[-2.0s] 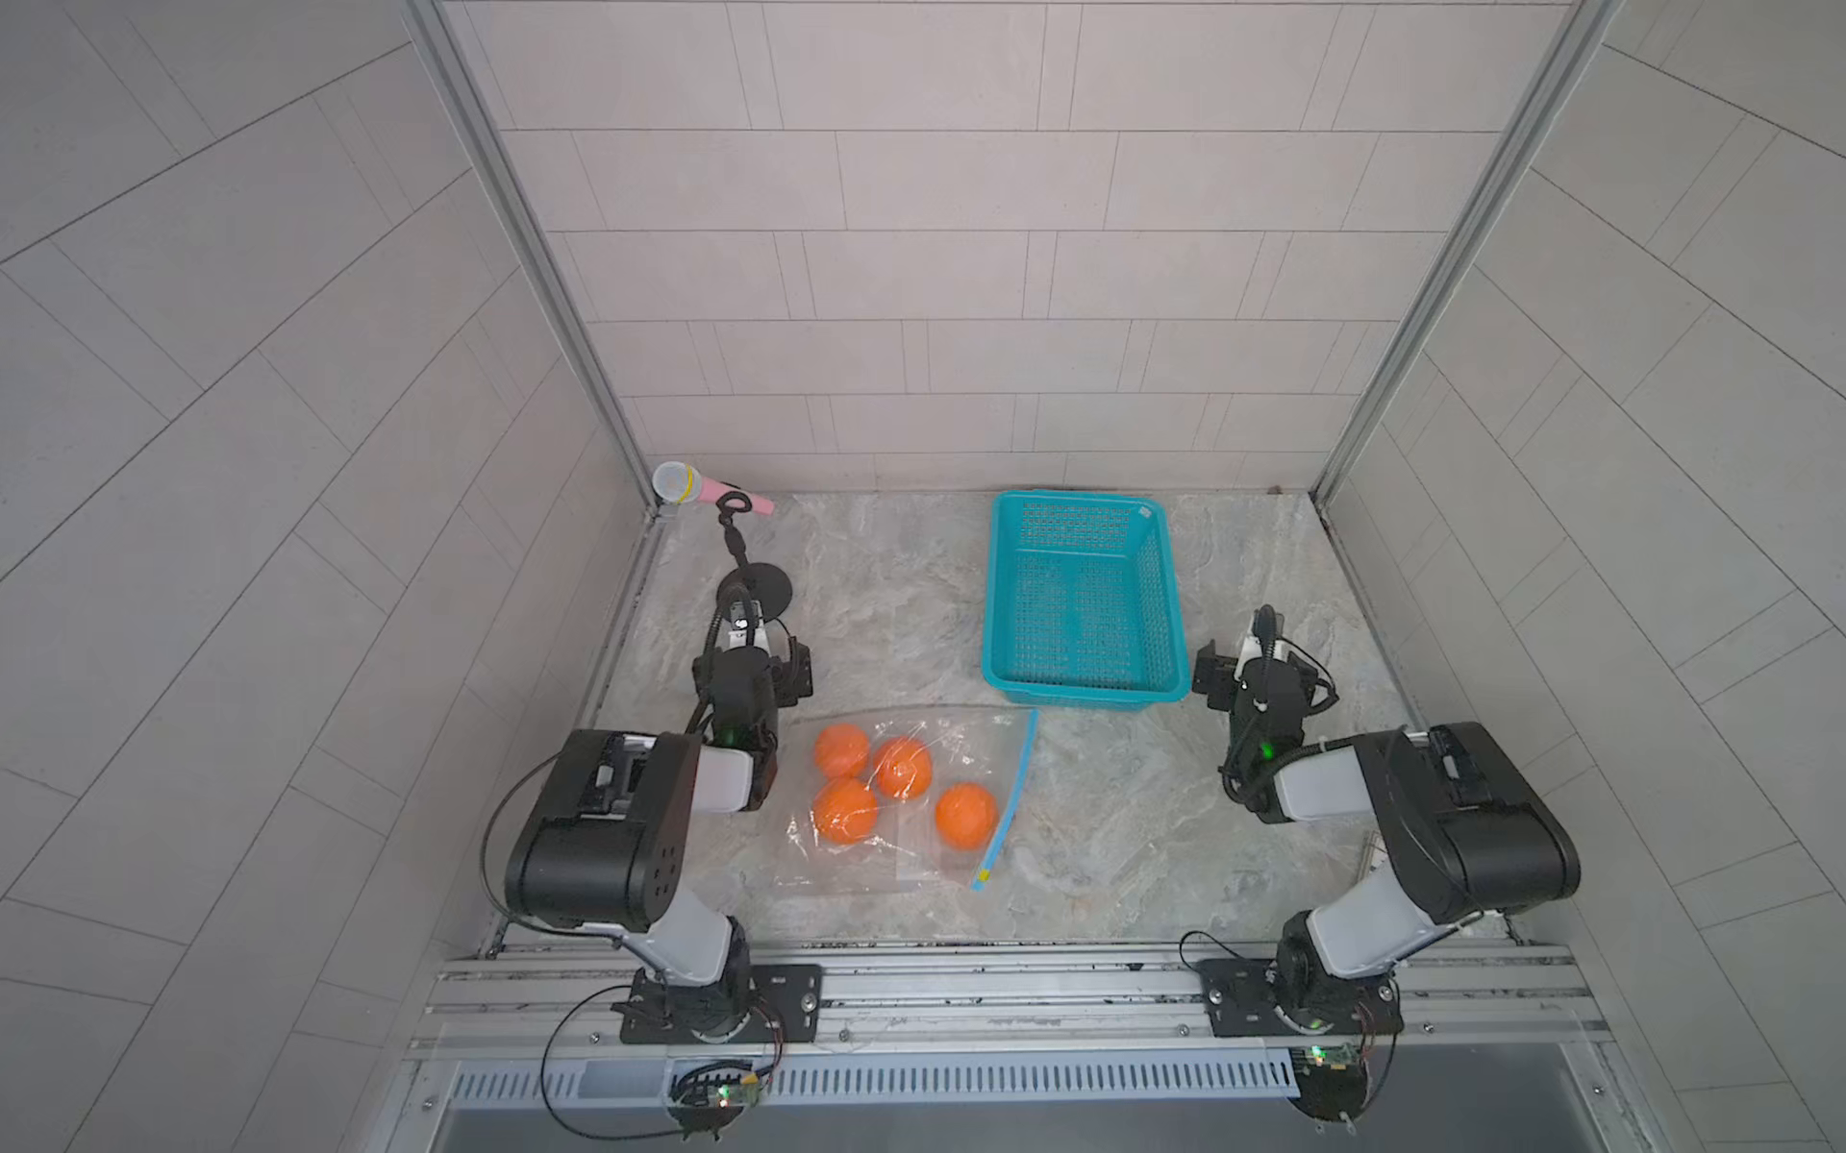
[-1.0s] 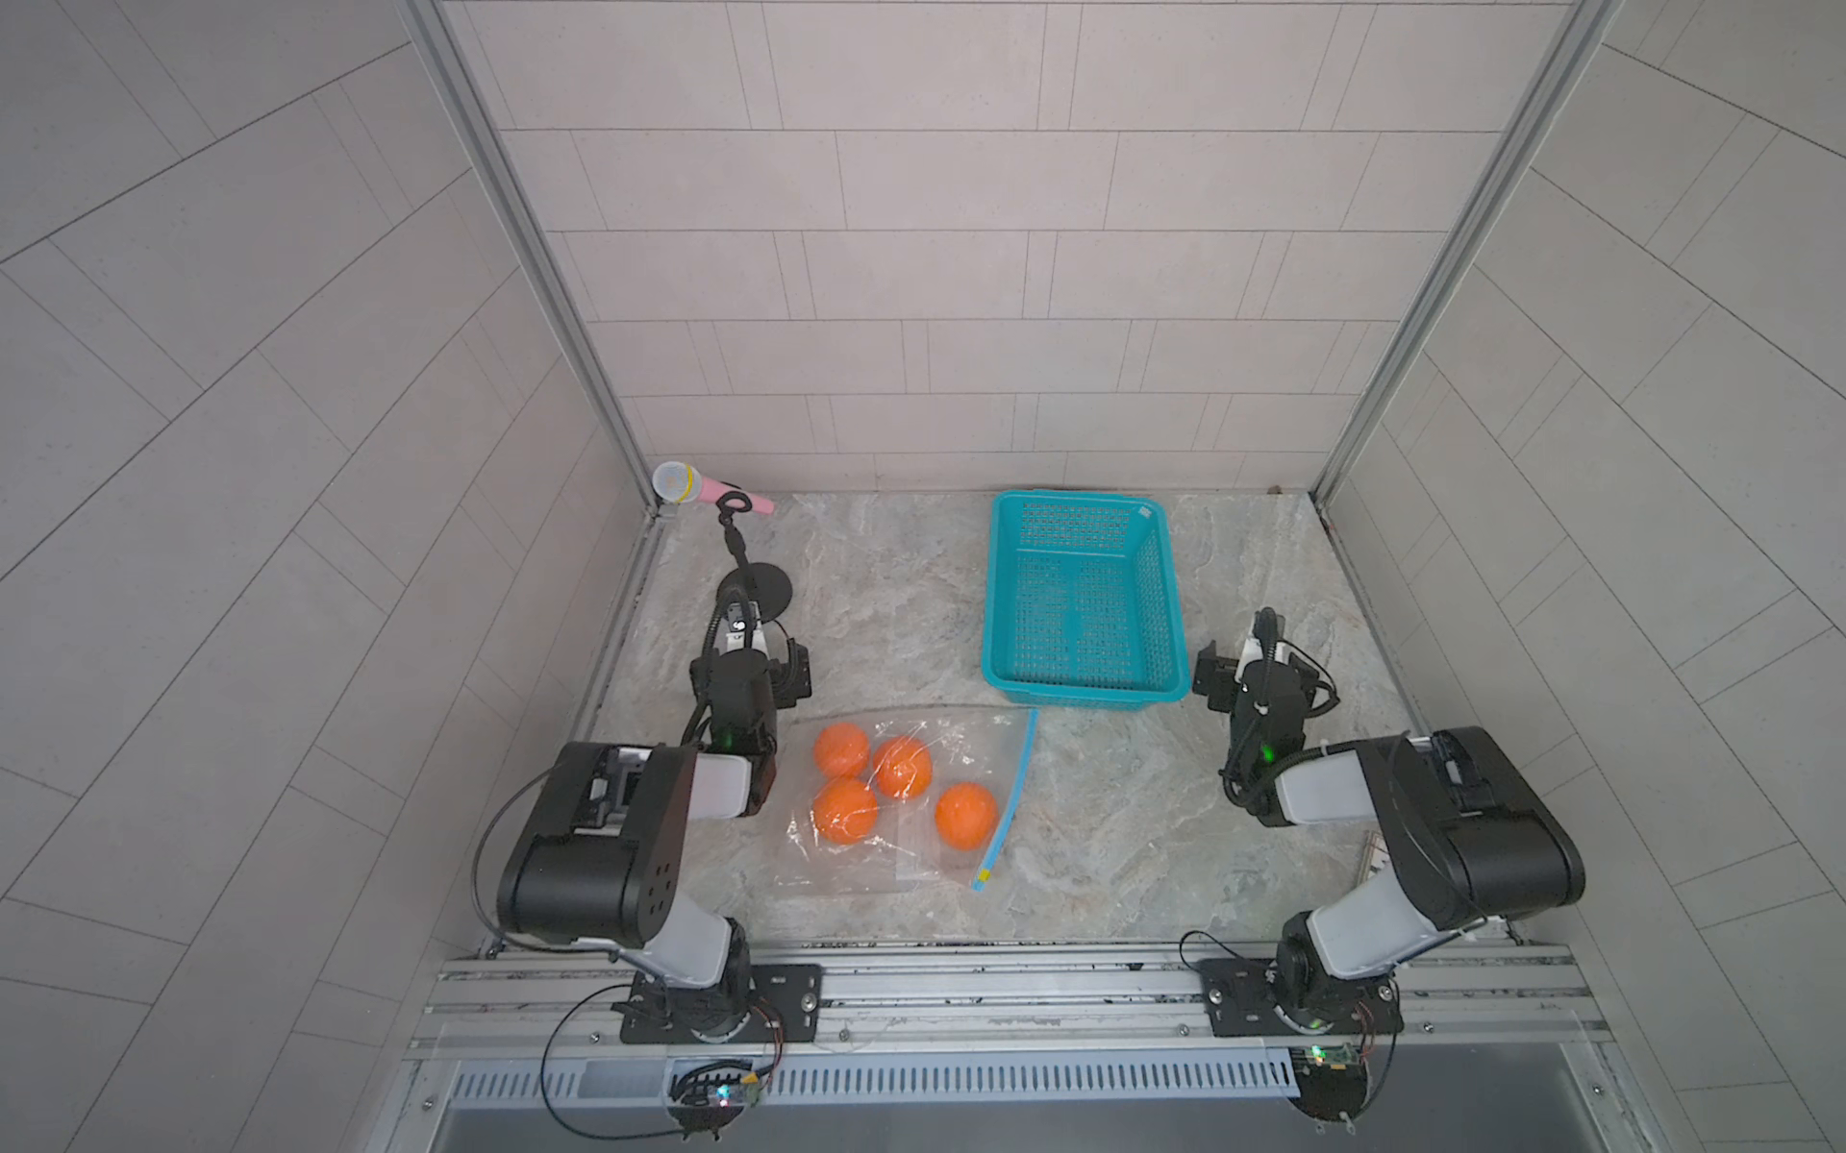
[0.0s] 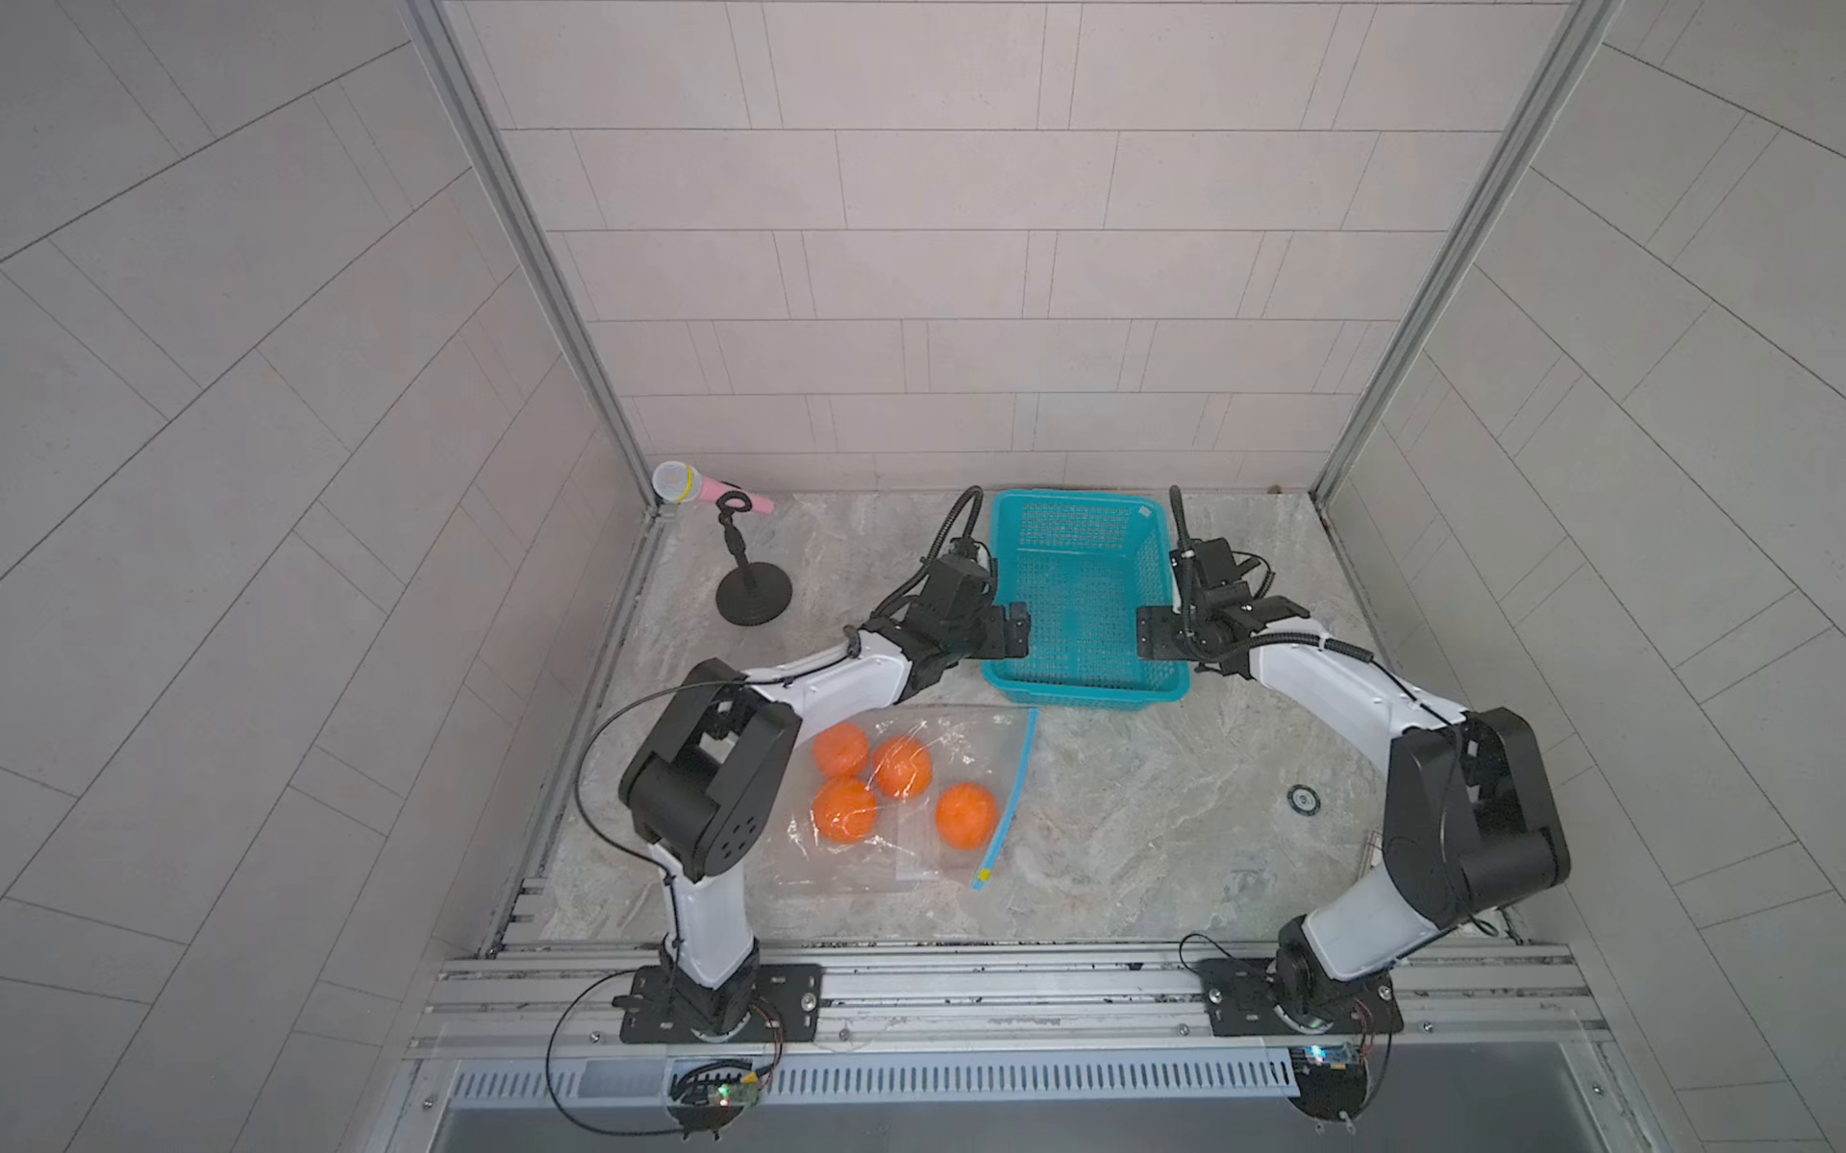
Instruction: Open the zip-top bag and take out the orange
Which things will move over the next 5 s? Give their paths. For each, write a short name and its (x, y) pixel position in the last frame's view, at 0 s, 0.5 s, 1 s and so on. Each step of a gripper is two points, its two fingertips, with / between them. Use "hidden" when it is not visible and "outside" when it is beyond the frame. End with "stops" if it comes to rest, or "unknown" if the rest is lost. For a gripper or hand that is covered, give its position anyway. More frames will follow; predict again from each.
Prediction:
teal plastic basket: (1085, 600) (1119, 594) (1145, 614) stops
clear zip-top bag: (906, 796) (906, 796) (906, 796) (906, 796) (906, 796) (906, 795) (892, 779) (867, 757) (856, 745) stops
orange: (903, 770) (903, 770) (903, 770) (903, 770) (903, 769) (900, 764) (885, 753) (859, 725) (848, 707) stops
orange: (966, 816) (966, 816) (966, 816) (966, 816) (966, 816) (966, 815) (950, 798) (922, 776) (910, 761) stops
left gripper: (1018, 640)/(1024, 614) (1073, 660)/(1079, 631) (1102, 686)/(1108, 657) (1058, 692)/(1064, 652) (960, 775)/(972, 744) (951, 816)/(963, 788) (926, 794)/(935, 773) (900, 759)/(907, 736) (904, 754)/(912, 731) (911, 769)/(920, 746) (919, 784)/(928, 761)
right gripper: (1145, 646)/(1145, 614) (1200, 666)/(1200, 631) (1223, 695)/(1226, 660) (1209, 698)/(1210, 660) (1055, 830)/(1029, 787) (998, 860)/(981, 823) (987, 837)/(970, 801) (961, 803)/(941, 768) (953, 778)/(933, 747) (963, 778)/(943, 747) (973, 778)/(953, 747)

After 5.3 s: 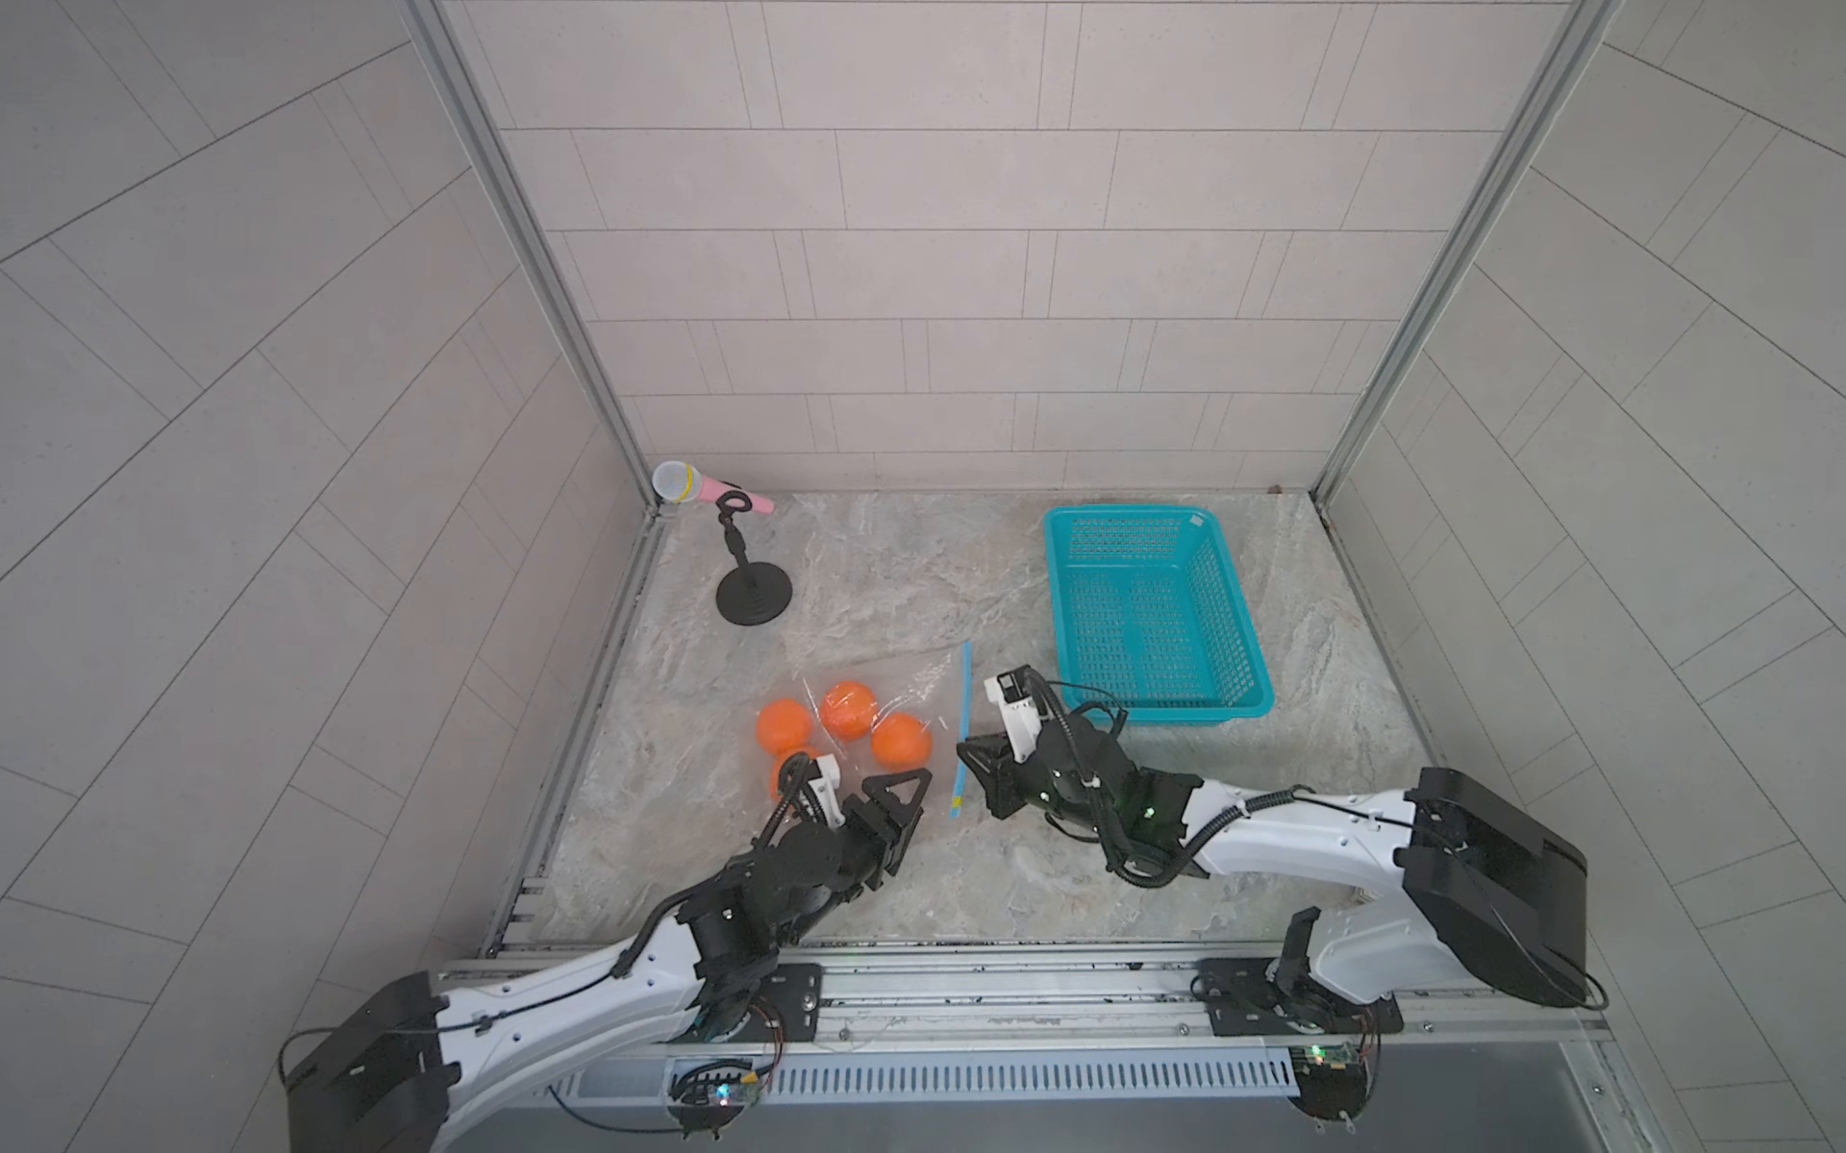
left gripper: (923, 793)/(932, 770) (935, 799)/(942, 780) (954, 806)/(960, 792) (966, 806)/(971, 794) stops
right gripper: (978, 778)/(958, 747) (978, 787)/(960, 761) (973, 785)/(957, 764) (969, 780)/(955, 760) (972, 775)/(958, 755) (982, 778)/(971, 761) (987, 797)/(979, 784) stops

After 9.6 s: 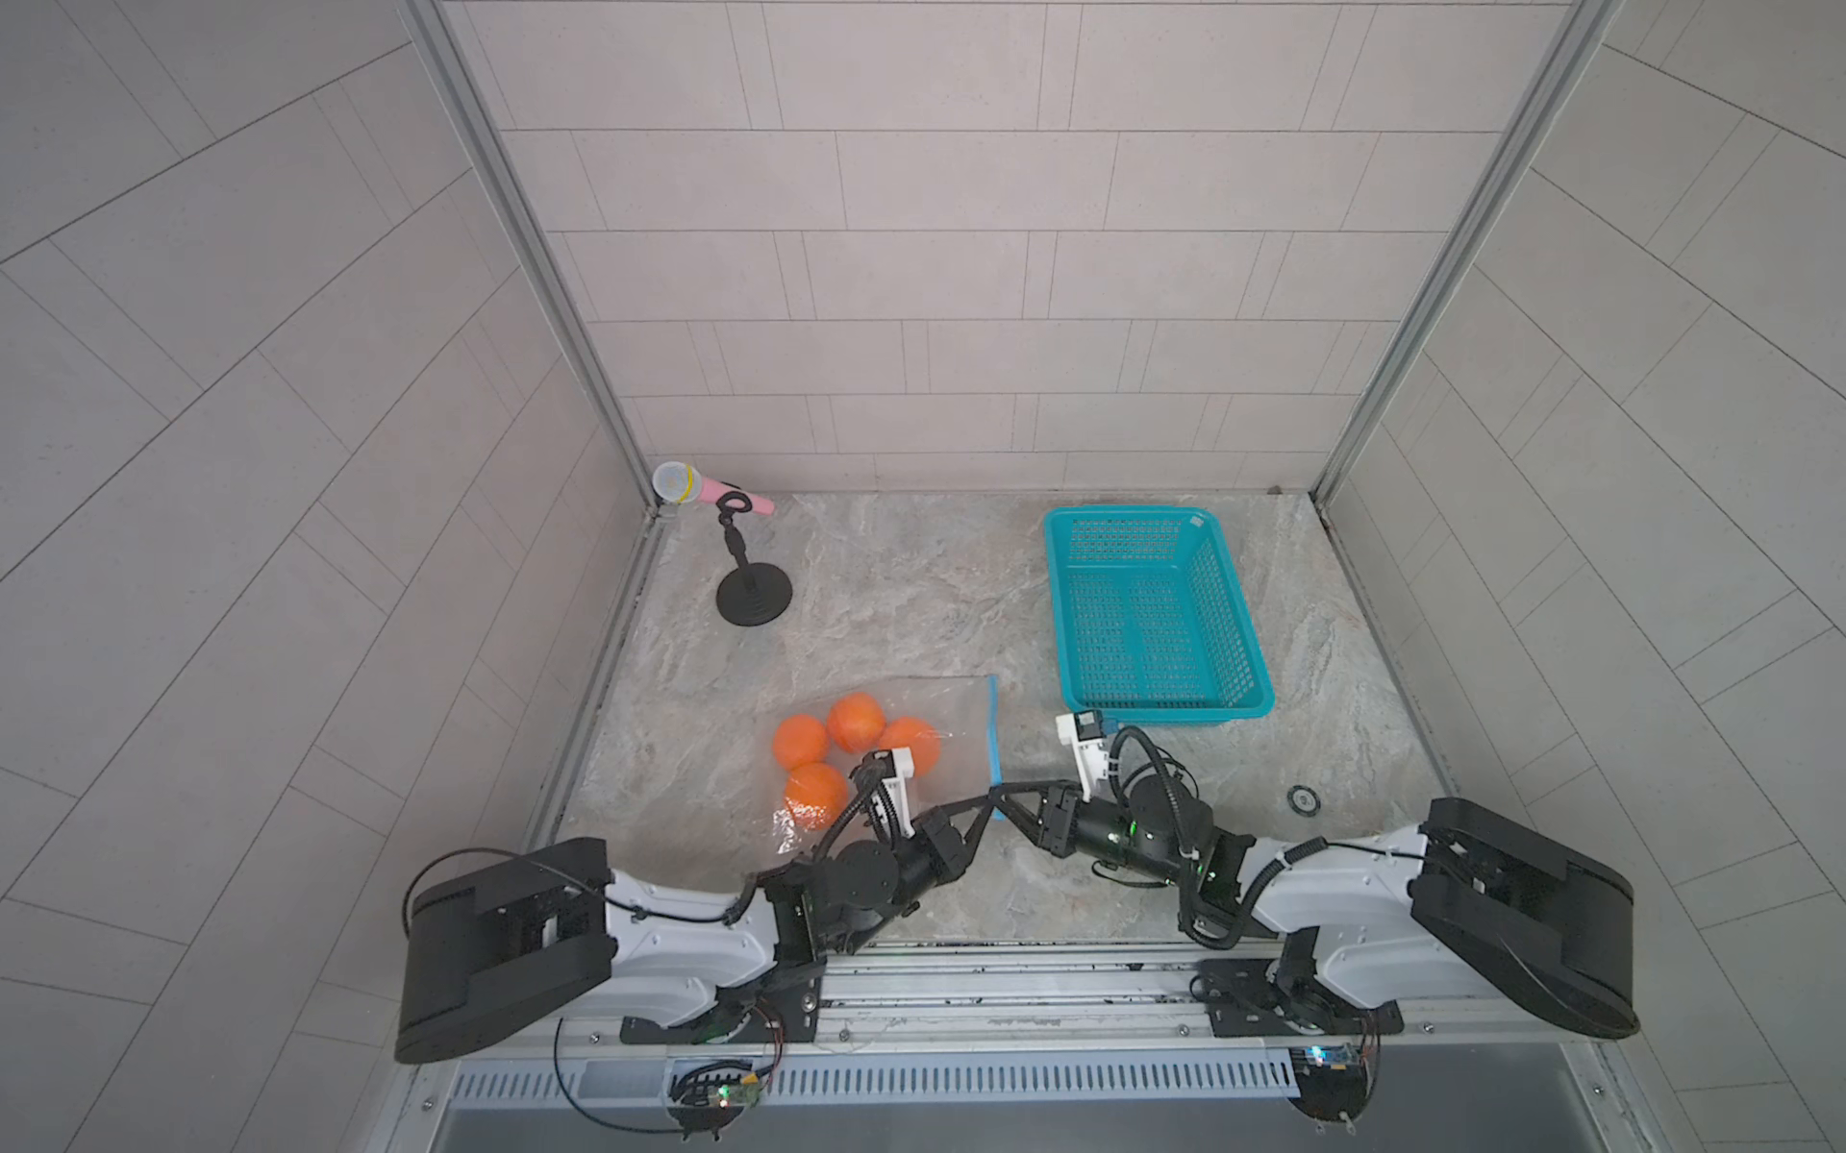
right gripper: (992, 793)/(992, 787) (996, 790)/(996, 782) (997, 792)/(997, 786) (1002, 795)/(1002, 789) (1009, 805)/(1009, 799) (999, 796)/(999, 790) (984, 780)/(984, 774) (974, 767)/(974, 761) (962, 752)/(962, 747) (956, 733)/(956, 727) (961, 712)/(961, 706)

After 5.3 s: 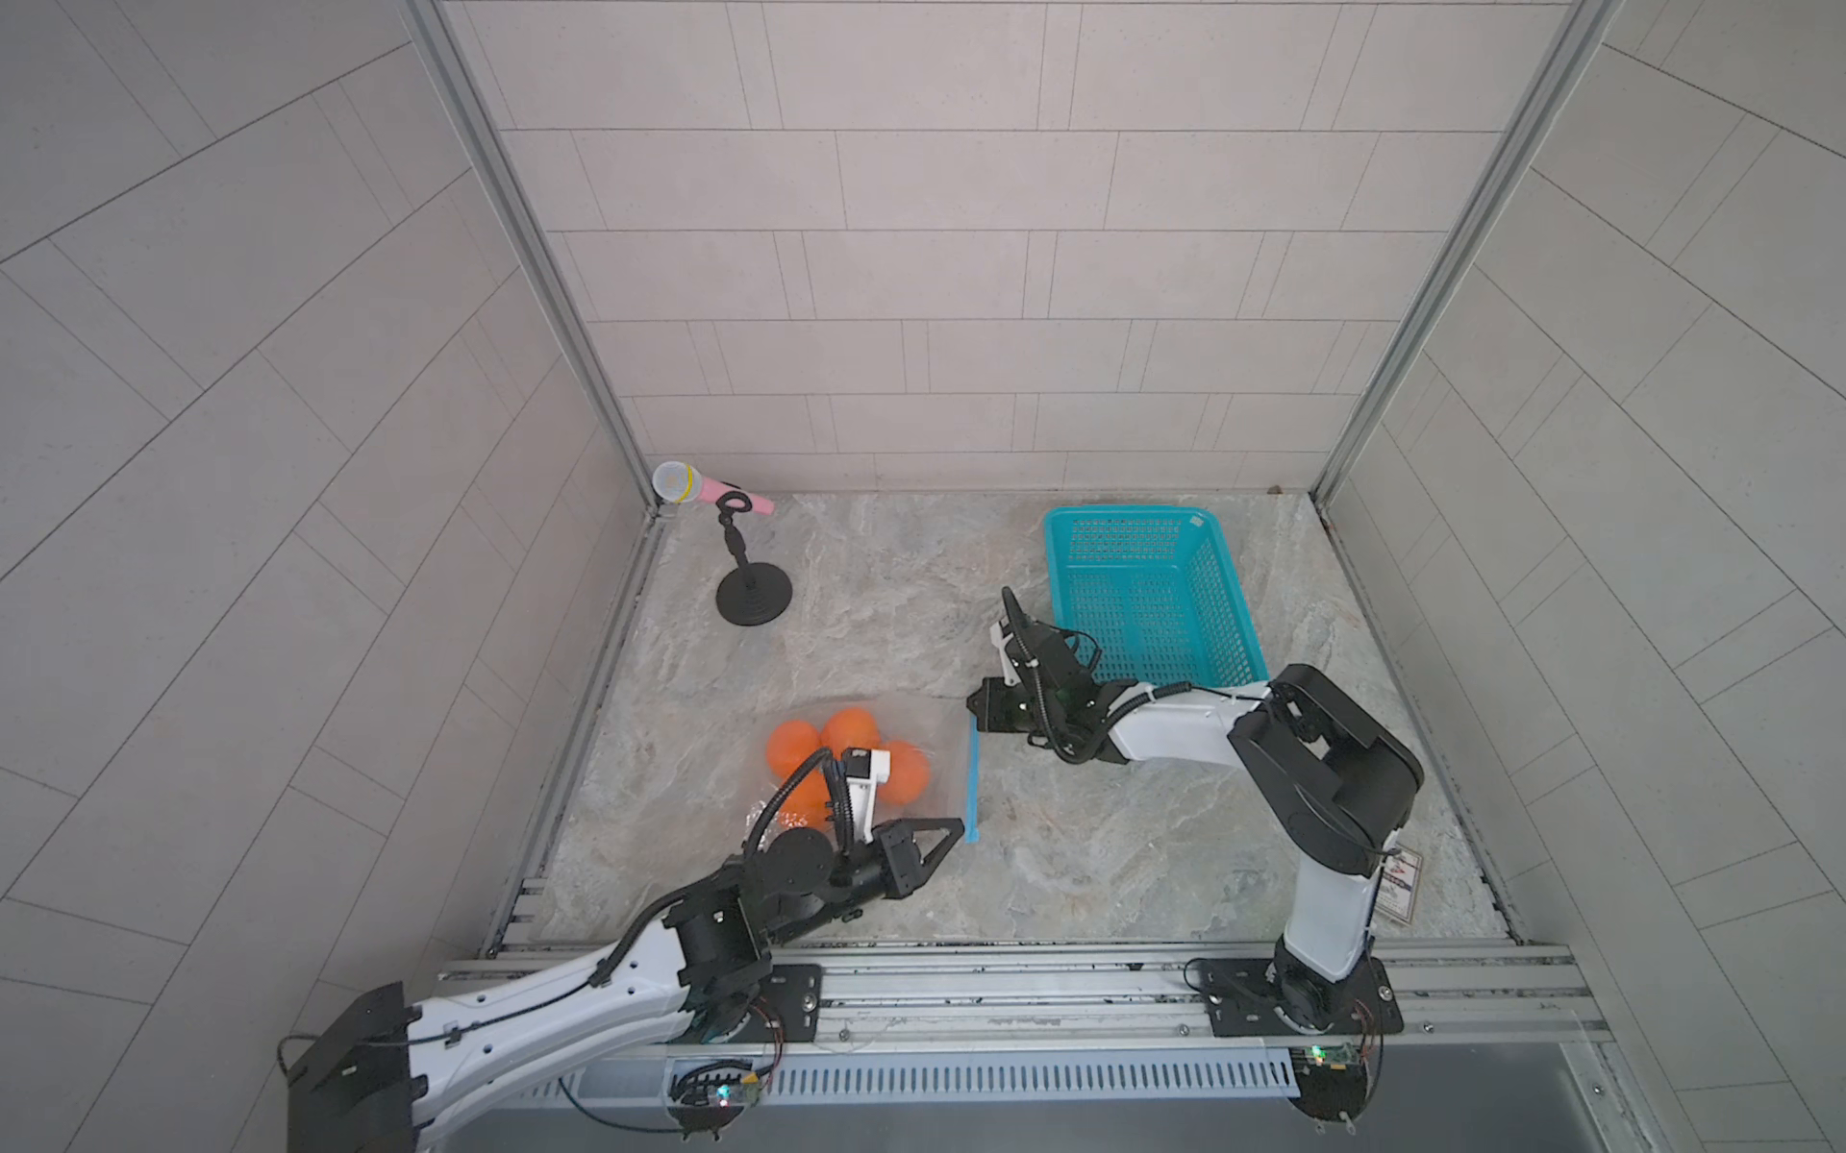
clear zip-top bag: (859, 773) (857, 773) (864, 775) (876, 779) (881, 786) (884, 798) (888, 810) stops
right gripper: (966, 703)/(966, 698) (961, 699)/(961, 693) (960, 692)/(958, 684) (990, 714)/(982, 700) (1046, 782)/(1032, 761) (1057, 798)/(1043, 774) (1068, 815)/(1054, 787) (1076, 817)/(1064, 791) (1077, 815)/(1073, 791) (1056, 811)/(1068, 788) (1059, 811)/(1072, 786)

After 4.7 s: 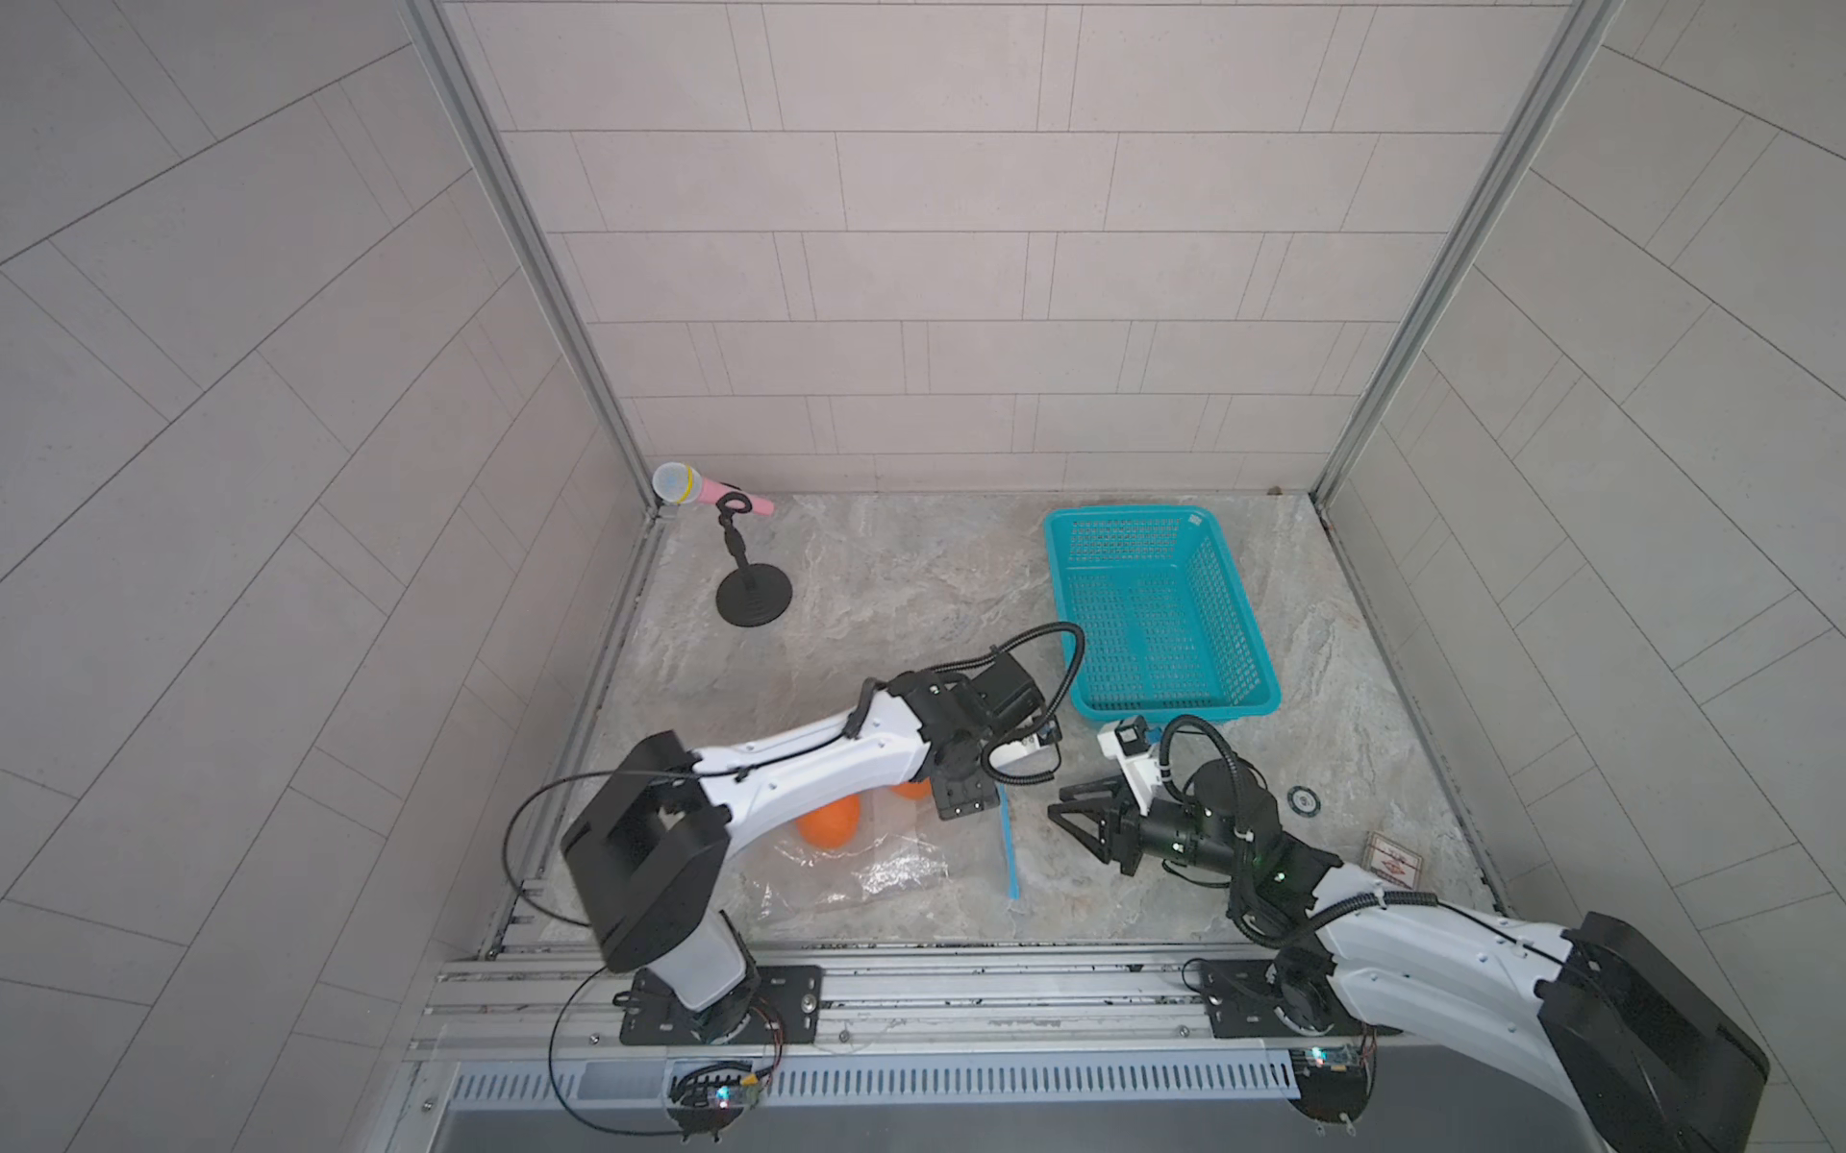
clear zip-top bag: (891, 816) (886, 813) (893, 798) (900, 796) (929, 796) (947, 789) (960, 790) (969, 790) (976, 792) (973, 784) (967, 778)
orange: hidden (788, 764) (806, 775) (836, 784) (888, 784) hidden hidden (929, 784) (930, 779) (925, 770) hidden
orange: hidden hidden hidden (874, 761) hidden hidden (955, 793) (963, 783) stops
orange: (828, 819) (828, 816) (842, 821) (848, 847) (891, 847) (926, 837) stops
orange: (912, 770) (906, 773) (909, 771) (912, 790) (940, 845) (957, 843) (976, 852) (984, 845) stops
left gripper: (949, 816)/(992, 804) (952, 824)/(987, 816) (948, 797)/(972, 791) (929, 793)/(946, 787) (932, 787)/(946, 781) (930, 787)/(942, 781) (926, 784)/(938, 779) (918, 780)/(929, 774) (906, 785)/(919, 778) (886, 781)/(930, 741) (913, 796)/(975, 734)
right gripper: (1047, 813)/(1061, 790) (1067, 810)/(1079, 784) (1060, 819)/(1072, 795) (1027, 816)/(1041, 787) (998, 770)/(1007, 729) (984, 763)/(988, 746) (1006, 761)/(1009, 755) (1034, 749)/(1037, 743) (1046, 745)/(1049, 740) (1042, 741)/(1045, 736) (1032, 738)/(1034, 732)

